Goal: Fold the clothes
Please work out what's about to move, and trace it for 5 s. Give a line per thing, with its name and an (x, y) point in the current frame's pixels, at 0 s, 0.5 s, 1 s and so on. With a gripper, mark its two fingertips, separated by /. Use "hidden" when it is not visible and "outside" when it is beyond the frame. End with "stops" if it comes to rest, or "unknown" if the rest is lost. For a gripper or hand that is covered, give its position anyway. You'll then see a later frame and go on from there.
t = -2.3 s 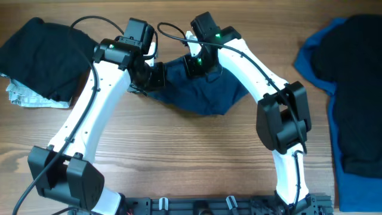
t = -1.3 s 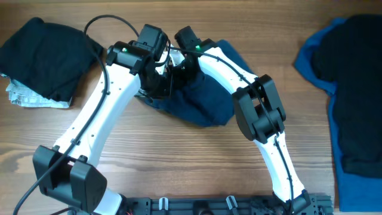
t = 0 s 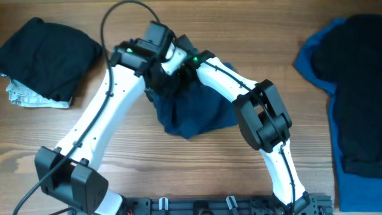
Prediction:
navy blue garment: (195, 96) (204, 99) (208, 103) stops
robot's left gripper: (164, 85)/(165, 85) (177, 102)/(178, 103) (185, 101)/(186, 102) (199, 97)/(200, 98) (217, 95)/(218, 96) (220, 97)/(232, 112) (229, 79)/(244, 92) (182, 59)/(182, 59) (193, 77)/(193, 77) (191, 79)/(191, 79) (198, 47)/(198, 47)
robot's right gripper: (158, 92)/(158, 92) (166, 74)/(167, 74) (227, 87)/(227, 87) (229, 98)/(229, 98) (228, 99)/(229, 99) (228, 96)/(228, 96) (259, 64)/(262, 65) (229, 89)/(229, 89) (236, 116)/(236, 116) (237, 117)/(237, 117) (241, 102)/(241, 102)

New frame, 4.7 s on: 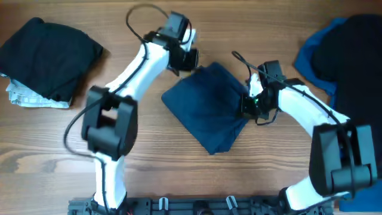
navy blue garment: (209, 106) (209, 106) (209, 106) (209, 106) (207, 106) (199, 96) (195, 90) (195, 90) (195, 90) (194, 91) (193, 93)
robot's left gripper: (193, 65)/(194, 65) (202, 56)/(202, 56) (203, 61)/(203, 61) (195, 54)/(203, 55) (166, 64)/(178, 63) (162, 73)/(174, 73) (156, 72)/(173, 72) (156, 75)/(173, 75) (153, 76)/(173, 77) (154, 76)/(174, 77) (159, 76)/(168, 76)
robot's right gripper: (237, 114)/(237, 114) (248, 102)/(248, 102) (250, 108)/(250, 108) (240, 96)/(246, 97) (236, 127)/(242, 129) (221, 106)/(226, 107) (214, 110)/(223, 111) (212, 114)/(220, 115) (214, 117)/(221, 118) (204, 114)/(212, 116) (210, 112)/(211, 112)

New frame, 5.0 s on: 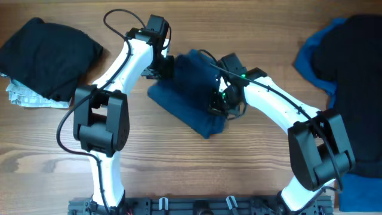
navy blue garment: (193, 93) (193, 94) (193, 95) (194, 96) (196, 96) (201, 97) (201, 97) (204, 97) (208, 97) stops
robot's left gripper: (159, 76)/(168, 76) (149, 87)/(170, 87) (144, 96)/(161, 90) (158, 94)/(163, 93) (161, 91)/(161, 91) (156, 90)/(156, 90) (167, 81)/(169, 80) (175, 88)/(177, 88) (176, 76)/(176, 76) (191, 101)/(191, 101) (185, 98)/(185, 98)
robot's right gripper: (210, 112)/(211, 112) (214, 113)/(214, 113) (214, 112)/(215, 112) (215, 112)/(215, 113) (217, 114)/(218, 114) (219, 113)/(227, 114) (219, 103)/(222, 103) (227, 120)/(227, 120) (227, 117)/(227, 117) (227, 117)/(227, 117) (223, 104)/(223, 104)

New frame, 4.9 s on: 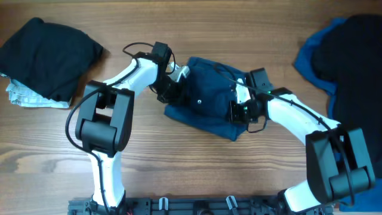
navy blue garment: (208, 98) (207, 97) (207, 97) (207, 98) (207, 98) (207, 98) (208, 98) (208, 98) (202, 95) (196, 93) (190, 90)
robot's left gripper: (188, 103)/(188, 103) (177, 87)/(178, 87) (163, 87)/(163, 87) (174, 102)/(175, 102) (171, 99)/(171, 99) (164, 82)/(164, 82) (193, 98)/(193, 98) (202, 124)/(202, 124) (161, 93)/(161, 93) (198, 94)/(198, 94) (196, 123)/(196, 123)
robot's right gripper: (226, 118)/(226, 118) (230, 91)/(230, 91) (226, 93)/(227, 93) (229, 111)/(229, 111) (231, 129)/(231, 129) (239, 96)/(249, 98) (271, 82)/(296, 94) stops

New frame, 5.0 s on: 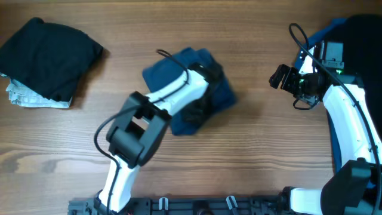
navy blue garment: (190, 90) (178, 78) (167, 66) (168, 81) (169, 93) (171, 90) (174, 83) (175, 73) stops
robot's left gripper: (196, 123)/(196, 123) (127, 69)/(127, 69) (192, 57)/(192, 57) (187, 108)/(187, 108) (179, 96)/(179, 96) (147, 108)/(147, 108) (142, 86)/(142, 86) (130, 62)/(146, 56) (140, 90)/(160, 73) (140, 100)/(160, 84) (151, 93)/(155, 90)

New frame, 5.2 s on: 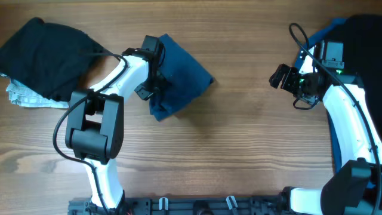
navy blue garment: (175, 76) (126, 55) (76, 34) (57, 47) (52, 49) stops
robot's left gripper: (151, 94)/(152, 93) (136, 56)/(137, 56) (65, 22)/(65, 22) (34, 55)/(39, 48) (3, 61)/(7, 52) (23, 67)/(23, 67) outside (32, 68)/(32, 68) (46, 26)/(49, 20) (76, 31)/(93, 7) (76, 31)/(93, 8)
robot's right gripper: (271, 80)/(297, 92) (271, 80)/(297, 92) (271, 80)/(297, 92) (271, 80)/(297, 92) (271, 80)/(297, 92) (271, 80)/(297, 92) (271, 80)/(297, 92) (271, 80)/(297, 92) (271, 80)/(297, 92) (271, 80)/(297, 92) (274, 104)/(308, 95)

